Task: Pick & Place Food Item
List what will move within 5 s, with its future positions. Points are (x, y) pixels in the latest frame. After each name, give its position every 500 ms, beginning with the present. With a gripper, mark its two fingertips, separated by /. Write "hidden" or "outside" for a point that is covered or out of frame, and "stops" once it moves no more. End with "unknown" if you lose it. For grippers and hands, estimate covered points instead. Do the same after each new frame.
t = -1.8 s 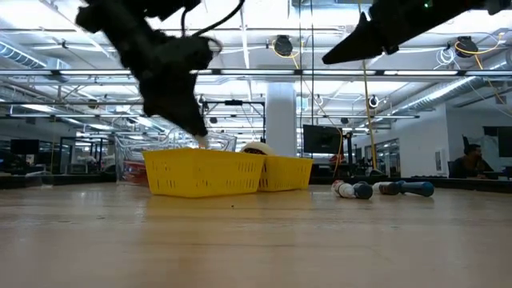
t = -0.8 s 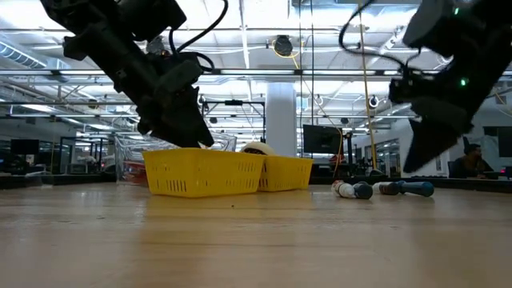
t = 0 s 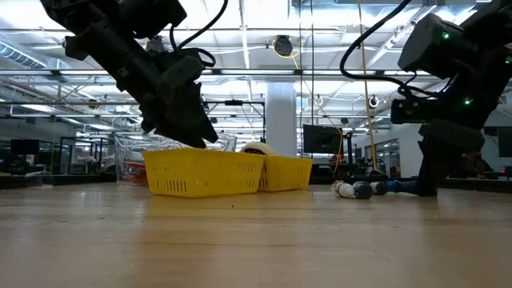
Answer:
small blue bottle: (407, 187) (362, 141) (316, 94) (296, 102) (299, 104) (294, 94) (284, 77) (281, 77) (255, 91) (225, 114) (202, 139)
robot's left gripper: (206, 147)/(217, 140) (239, 107)/(251, 89) (251, 88)/(262, 63) (279, 90)/(292, 64) (282, 94)/(294, 70) (282, 93)/(295, 69) (284, 93)/(295, 68) (286, 86)/(291, 77) (265, 90)/(268, 85) (204, 132)/(208, 131) (204, 138)/(209, 136)
robot's right gripper: (419, 187)/(419, 186) (378, 154)/(378, 153) (322, 101)/(322, 100) (301, 106)/(301, 104) (306, 108)/(306, 106) (304, 104)/(304, 103) (288, 80)/(288, 78) (288, 81)/(288, 80) (296, 76)/(299, 73) (305, 66)/(308, 64) (304, 66)/(307, 64)

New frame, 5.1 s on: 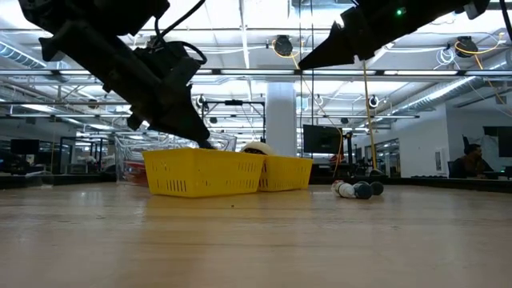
dark bottle with white cap: (372, 188) (372, 188) (372, 188) (372, 188) (372, 188) (372, 188) (370, 188) (370, 187) (341, 141) (311, 111) (282, 90)
robot's left gripper: (204, 138)/(210, 135) (199, 140)/(215, 133) (200, 139)/(217, 131) (203, 140)/(220, 132) (203, 141)/(220, 132) (203, 141)/(220, 132) (203, 141)/(220, 132) (203, 141)/(220, 132) (219, 125)/(236, 108) (243, 101)/(255, 71) (267, 112)/(282, 83)
robot's right gripper: (304, 66)/(307, 64) (330, 102)/(333, 99) (389, 176)/(388, 171) (383, 189)/(383, 186) (373, 183)/(379, 182) (373, 184)/(381, 185) (378, 186)/(383, 186) (379, 186)/(381, 186) (349, 144)/(350, 144) (317, 102)/(317, 101) (284, 93)/(284, 92)

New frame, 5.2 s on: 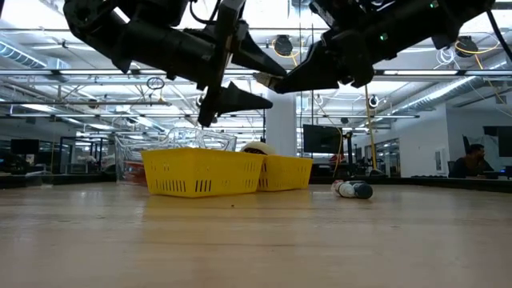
dark bottle with white cap: (271, 82) (271, 82) (266, 95) (233, 113) hidden hidden hidden hidden hidden hidden hidden
dark bottle with white cap: (352, 187) (352, 187) (352, 187) (352, 187) (352, 187) (352, 187) (352, 187) (352, 187) (352, 187) (352, 187) (324, 162)
robot's left gripper: (273, 104)/(285, 74) (278, 93)/(284, 75) (279, 90)/(282, 82) (235, 113)/(238, 110) (206, 145)/(211, 144) (204, 151)/(213, 148) (204, 152)/(224, 143) (205, 151)/(225, 142) (205, 152)/(226, 142) (205, 151)/(226, 142) (220, 142)/(240, 123)
robot's right gripper: (281, 89)/(281, 88) (280, 89)/(280, 88) (281, 91)/(282, 90) (292, 109)/(293, 109) (292, 105)/(293, 105) (309, 105)/(311, 104) (353, 152)/(356, 148) (357, 177)/(362, 176) (360, 181)/(364, 180) (356, 189)/(359, 188) (337, 171)/(338, 170)

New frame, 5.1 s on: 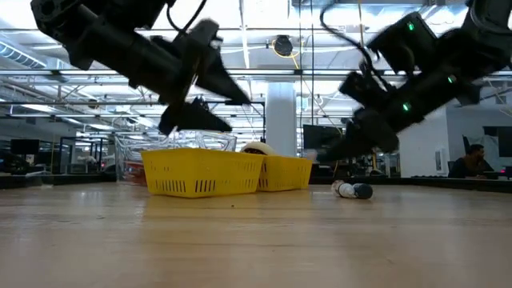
dark bottle with white cap: (318, 156) (295, 122) (272, 87) (266, 94) (261, 101) (247, 113) (213, 134) hidden hidden hidden hidden
robot's left gripper: (232, 130)/(250, 105) (245, 112)/(261, 78) (266, 106)/(281, 70) (276, 104)/(286, 73) (279, 95)/(282, 88) (251, 114)/(254, 110) (212, 143)/(215, 142) (201, 153)/(216, 148) stops
robot's right gripper: (325, 159)/(325, 158) (281, 91)/(281, 91) (280, 93)/(281, 92) (281, 95)/(281, 95) (283, 97)/(283, 95) (307, 100)/(308, 99) (335, 127)/(334, 127) (365, 165)/(363, 167) (369, 190)/(367, 186) (377, 197)/(378, 193) (369, 190)/(370, 189)

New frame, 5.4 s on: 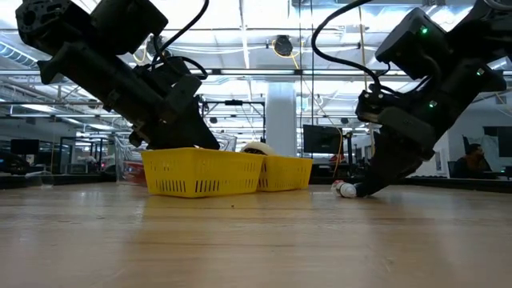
dark bottle with white cap: (354, 190) (353, 190) (352, 190) (350, 189) (348, 189) (346, 189) (345, 188) (334, 158) (323, 129) (309, 90) (301, 69)
robot's left gripper: (202, 156)/(219, 148) (202, 155)/(219, 148) (202, 155)/(219, 148) (204, 154)/(221, 146) (206, 152)/(223, 143) (206, 152)/(223, 143) (206, 152)/(224, 143) (207, 152)/(224, 144) (235, 127)/(250, 100) (276, 89)/(292, 59) (286, 86)/(300, 55)
robot's right gripper: (364, 187)/(368, 189) (359, 186)/(367, 189) (368, 193)/(362, 184) (355, 161)/(357, 159) (359, 182)/(365, 181) (361, 184)/(360, 179) (354, 189)/(349, 184) (354, 196)/(352, 193) (331, 146)/(329, 142) (305, 87)/(305, 84) (297, 71)/(297, 68)

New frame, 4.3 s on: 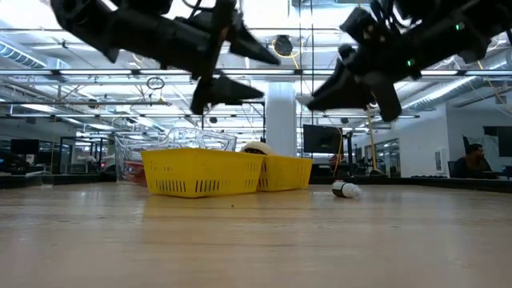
dark bottle with white cap: (313, 102) (302, 71) (298, 66) (299, 71) (286, 75) (230, 109) (206, 130) hidden hidden hidden hidden
robot's left gripper: (263, 95)/(278, 64) (284, 89)/(299, 57) (296, 89)/(311, 57) (309, 90)/(322, 64) (303, 71)/(306, 64) (245, 99)/(249, 95) (214, 138)/(218, 135) (211, 144)/(218, 138) (208, 146)/(225, 132) stops
robot's right gripper: (312, 107)/(311, 103) (300, 76)/(300, 73) (296, 71)/(296, 67) (298, 76)/(298, 73) (300, 69)/(300, 66) (315, 66)/(318, 64) (315, 68)/(318, 66) (314, 71)/(316, 71) (326, 135)/(327, 134) (342, 171)/(344, 168) (351, 198)/(351, 193)

